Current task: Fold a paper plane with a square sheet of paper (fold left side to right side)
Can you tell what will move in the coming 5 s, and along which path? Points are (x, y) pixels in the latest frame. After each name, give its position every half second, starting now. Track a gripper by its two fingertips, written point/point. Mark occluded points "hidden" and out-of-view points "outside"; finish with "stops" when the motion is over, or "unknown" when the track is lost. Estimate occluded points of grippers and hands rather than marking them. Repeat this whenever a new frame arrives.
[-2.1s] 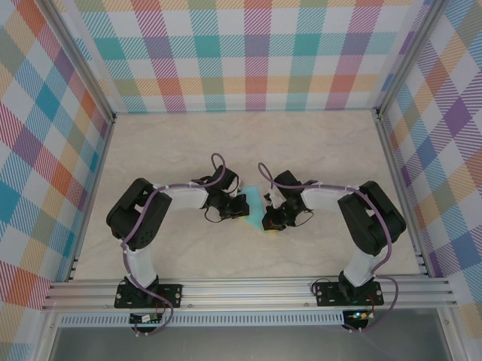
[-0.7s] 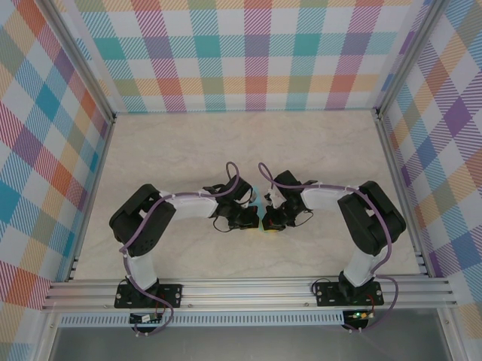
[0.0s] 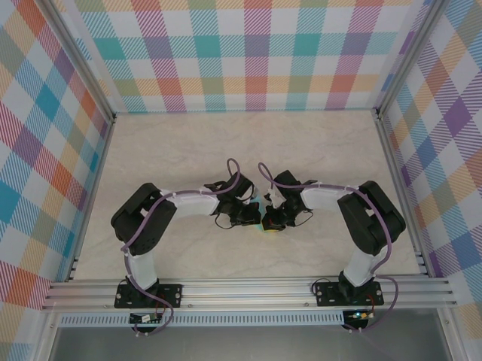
robot's left gripper: (259, 223)/(259, 223) (255, 223)/(255, 223) (237, 213)/(237, 213) (222, 204)/(224, 203) (233, 210)/(241, 205) (244, 200)/(251, 195) (245, 198)/(251, 193) (243, 200)/(250, 195) (232, 192)/(241, 185) (231, 203)/(235, 201) (243, 208)/(248, 205)
robot's right gripper: (265, 230)/(265, 230) (265, 230)/(265, 230) (265, 230)/(265, 230) (265, 231)/(265, 231) (263, 221)/(272, 219) (252, 228)/(262, 220) (254, 226)/(263, 219) (257, 224)/(261, 221) stops

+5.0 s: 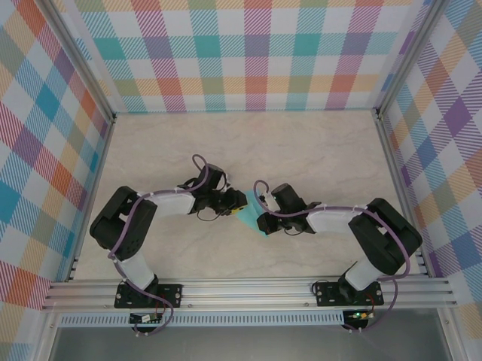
robot's right gripper: (258, 224)/(259, 224) (258, 224)/(259, 224) (257, 225)/(258, 225) (254, 225)/(258, 224) (260, 212)/(266, 212) (257, 205)/(262, 207) (255, 206)/(259, 207) (254, 207)/(255, 207) (258, 208)/(258, 208) stops

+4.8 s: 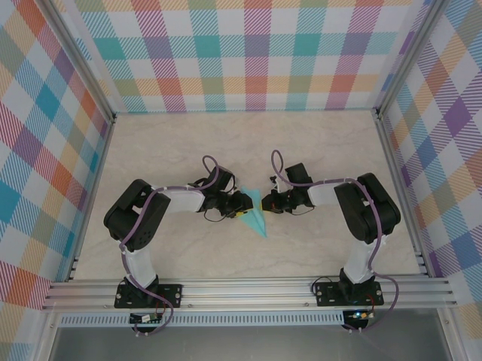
robot's left gripper: (247, 212)/(253, 209) (248, 206)/(253, 203) (255, 200)/(258, 198) (254, 203)/(256, 202) (251, 206)/(254, 205) stops
robot's right gripper: (260, 208)/(260, 208) (261, 209)/(261, 209) (260, 209)/(260, 209) (260, 209)/(260, 209) (260, 209)/(260, 209) (259, 201)/(263, 201) (253, 216)/(256, 216) (253, 222)/(257, 223) (255, 227)/(259, 227) (256, 228)/(260, 228) (259, 229)/(262, 229)

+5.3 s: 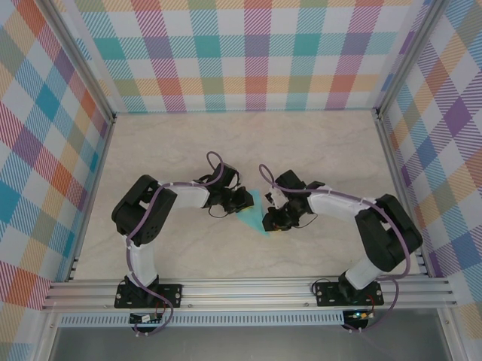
robot's left gripper: (251, 207)/(253, 206) (251, 207)/(253, 206) (251, 207)/(253, 206) (251, 207)/(253, 206) (251, 207)/(253, 206) (253, 209)/(255, 208) (253, 209)/(255, 208) (253, 209)/(255, 208) (248, 206)/(250, 205) (234, 192)/(236, 191) (242, 206)/(243, 206)
robot's right gripper: (264, 230)/(268, 230) (256, 231)/(259, 231) (257, 230)/(259, 230) (260, 232)/(262, 233) (261, 234)/(264, 234) (268, 239)/(271, 240) (275, 237)/(277, 238) (267, 233)/(267, 233) stops

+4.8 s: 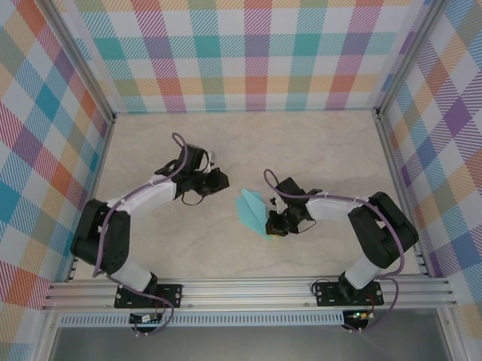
robot's left gripper: (228, 186)/(230, 185) (255, 216)/(256, 216) (262, 216)/(263, 215) (265, 223)/(266, 222) (265, 224)/(266, 223) (263, 222)/(264, 222) (254, 213)/(255, 213) (238, 194)/(240, 194) (228, 192)/(236, 189) (243, 203)/(252, 200) (253, 202)/(257, 200)
robot's right gripper: (269, 234)/(269, 234) (269, 234)/(269, 234) (269, 234)/(269, 234) (269, 234)/(269, 234) (269, 234)/(269, 234) (269, 234)/(269, 234) (269, 234)/(269, 234) (268, 234)/(269, 234) (269, 212)/(284, 211) (274, 212)/(295, 211) (274, 211)/(297, 210)

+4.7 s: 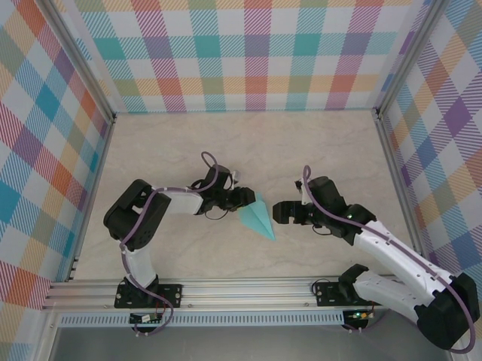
light blue folded paper: (255, 214) (256, 210) (252, 177) (255, 174) (255, 176) (257, 182) (259, 187) (257, 199) (258, 203) stops
robot's left gripper: (248, 203)/(256, 200) (254, 198)/(255, 198) (248, 163)/(248, 163) (251, 160)/(251, 160) (252, 160)/(252, 160) (219, 176)/(235, 173) (179, 179)/(200, 176) (162, 181)/(184, 177) (165, 182)/(188, 178) (189, 192)/(211, 187) (218, 199)/(236, 192)
robot's right gripper: (275, 211)/(297, 210) (275, 208)/(296, 211) (277, 200)/(284, 203) (259, 198)/(262, 197) (257, 196)/(257, 195) (260, 200)/(260, 200) (269, 197)/(269, 197) (272, 202)/(272, 202) (265, 218)/(270, 206) (252, 227)/(273, 207) (292, 205)/(314, 208)

